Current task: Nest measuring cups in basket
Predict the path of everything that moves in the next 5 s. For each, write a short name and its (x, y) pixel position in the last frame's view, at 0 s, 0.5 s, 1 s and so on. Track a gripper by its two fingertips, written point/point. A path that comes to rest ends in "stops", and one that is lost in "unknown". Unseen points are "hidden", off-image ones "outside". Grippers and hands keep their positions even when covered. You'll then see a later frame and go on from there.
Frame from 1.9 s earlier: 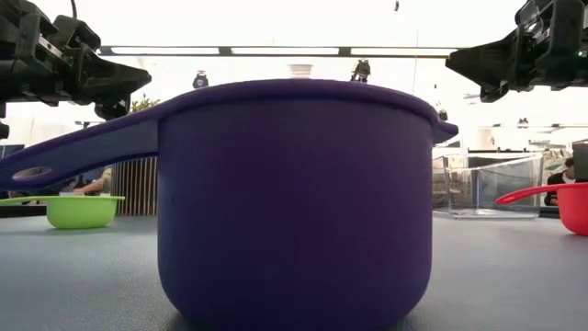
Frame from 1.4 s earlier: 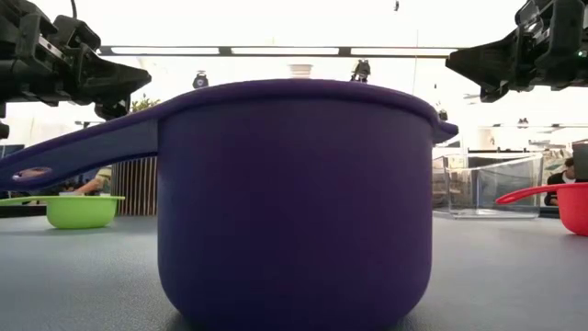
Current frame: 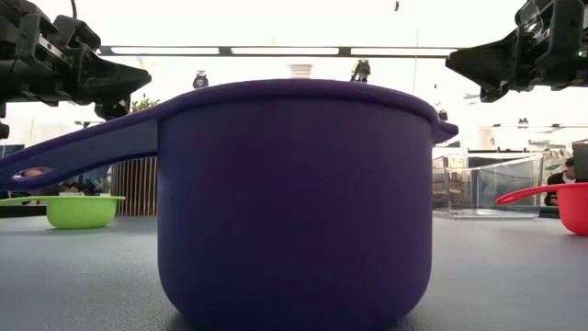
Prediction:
robot's left gripper: (151, 82)/(149, 80) (151, 82)/(149, 80) (151, 82)/(149, 80) (151, 82)/(149, 80) (151, 82)/(149, 80) (151, 80)/(149, 78) (150, 41)/(149, 39) (182, 66)/(181, 65) (230, 88)/(230, 88) (275, 109)/(274, 107) (281, 163)/(282, 159)

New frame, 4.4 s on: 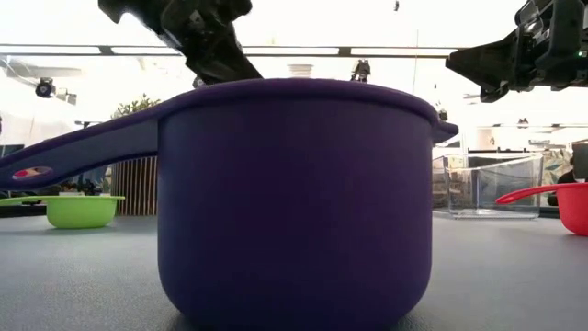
orange measuring cup: hidden hidden hidden hidden hidden hidden hidden hidden hidden (292, 72) (297, 17)
robot's left gripper: (269, 95)/(269, 94) (282, 158)/(283, 154) (273, 174)/(276, 171) (266, 187)/(269, 186) (263, 191)/(269, 192) (256, 227)/(259, 232) (258, 218)/(260, 222) (259, 217)/(261, 219) (257, 182)/(256, 181) (206, 132)/(197, 126) (208, 45)/(189, 28)

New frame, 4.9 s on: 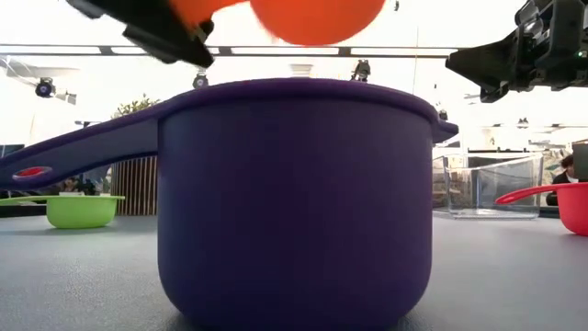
purple measuring cup: (276, 199) (267, 200) (261, 202) (265, 203) (265, 203) (268, 201) (285, 192) (296, 185) (298, 179) (277, 168) (273, 165)
orange measuring cup: (300, 7) (288, 54) (279, 96) (276, 137) (267, 182) (270, 181) (285, 176) (295, 172) (296, 170) (277, 162) (272, 159)
robot's left gripper: (207, 60)/(191, 45) (179, 93)/(146, 83) (168, 132)/(139, 128) (127, 100)/(59, 69) (175, 123)/(106, 92) (169, 167)/(91, 154) (156, 177)/(124, 176) (206, 157)/(193, 163) (229, 158)/(222, 163) (222, 167)/(220, 166) (222, 168)/(219, 167)

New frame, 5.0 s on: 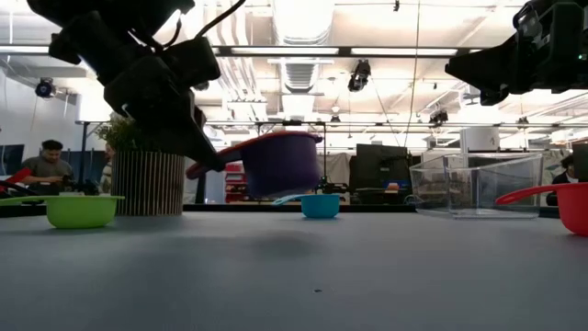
purple measuring cup: (273, 165) (271, 186) (274, 198) (277, 202) stops
orange measuring cup: (272, 159) (270, 180) (273, 191) (276, 195) stops
robot's left gripper: (222, 168)/(219, 167) (217, 186)/(213, 185) (216, 197)/(212, 197) (233, 164)/(229, 164) (199, 165)/(194, 166) (208, 159)/(205, 159) (197, 161)/(193, 162) (157, 162)/(152, 160) (126, 167)/(121, 163) (89, 173)/(81, 169) (62, 176)/(53, 175)

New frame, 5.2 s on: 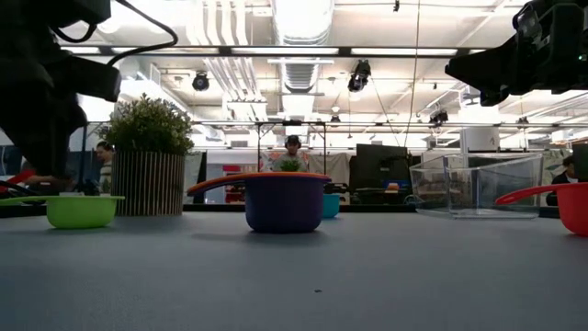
robot's left gripper: (58, 177)/(48, 175) (51, 178)/(38, 174) (45, 191)/(26, 190) (44, 200)/(24, 201) (43, 201)/(24, 202) (45, 201)/(25, 201) (78, 177)/(62, 173) (192, 88)/(186, 70) (214, 68)/(209, 47) (215, 54)/(211, 37) (217, 56)/(213, 37)
robot's right gripper: (450, 70)/(447, 72) (450, 70)/(447, 72) (450, 70)/(447, 72) (450, 70)/(447, 72) (450, 70)/(447, 72) (450, 69)/(447, 71) (448, 57)/(446, 61) (440, 67)/(438, 70) (493, 142)/(492, 144) (549, 119)/(545, 123) (579, 145)/(573, 148)

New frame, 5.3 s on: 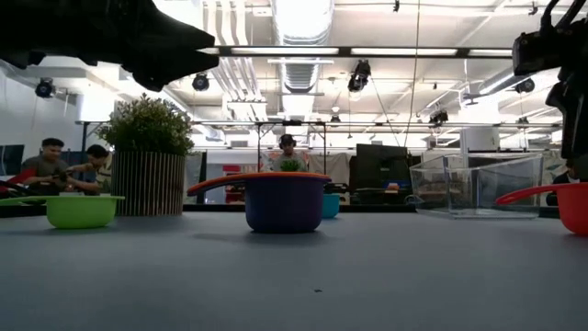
red measuring cup: (571, 205) (571, 205) (571, 205) (571, 205) (571, 205) (570, 206) (520, 107) (431, 121) (341, 135) (288, 152) (289, 164)
robot's left gripper: (219, 61)/(215, 43) (219, 64)/(215, 41) (217, 74)/(214, 52) (217, 74)/(214, 52) (217, 76)/(213, 54) (216, 77)/(213, 55) (216, 76)/(213, 55) (217, 74)/(212, 53) (198, 73)/(190, 53) (186, 71)/(176, 49) (187, 74)/(177, 53)
robot's right gripper: (578, 149)/(568, 152) (586, 184)/(580, 182) (585, 172)/(577, 174) (586, 175)/(580, 178) outside/(586, 187) (585, 179)/(585, 180) (501, 77)/(501, 77) (382, 36)/(382, 36) (306, 86)/(306, 86) (290, 129)/(290, 129) (291, 130)/(290, 133)

